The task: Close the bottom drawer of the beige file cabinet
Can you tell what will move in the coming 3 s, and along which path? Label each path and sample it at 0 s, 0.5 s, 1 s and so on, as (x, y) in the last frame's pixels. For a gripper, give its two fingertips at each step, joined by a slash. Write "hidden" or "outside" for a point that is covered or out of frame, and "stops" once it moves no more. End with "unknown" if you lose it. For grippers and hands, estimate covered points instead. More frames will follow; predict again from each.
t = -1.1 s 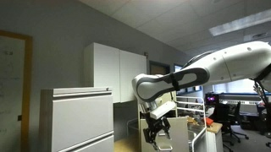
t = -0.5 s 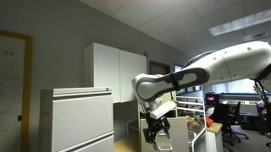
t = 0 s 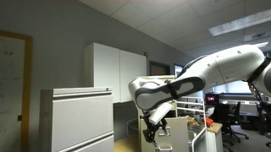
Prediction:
beige file cabinet drawer: (164, 138) (164, 138) (164, 138) (162, 135) (161, 131) (160, 129) (159, 128)
robot gripper: (157, 148)/(167, 135) (158, 147)/(162, 137) (156, 142)/(160, 130) (158, 136)/(161, 124) (160, 131)/(161, 119) (159, 126)/(160, 115) (157, 122)/(158, 112)

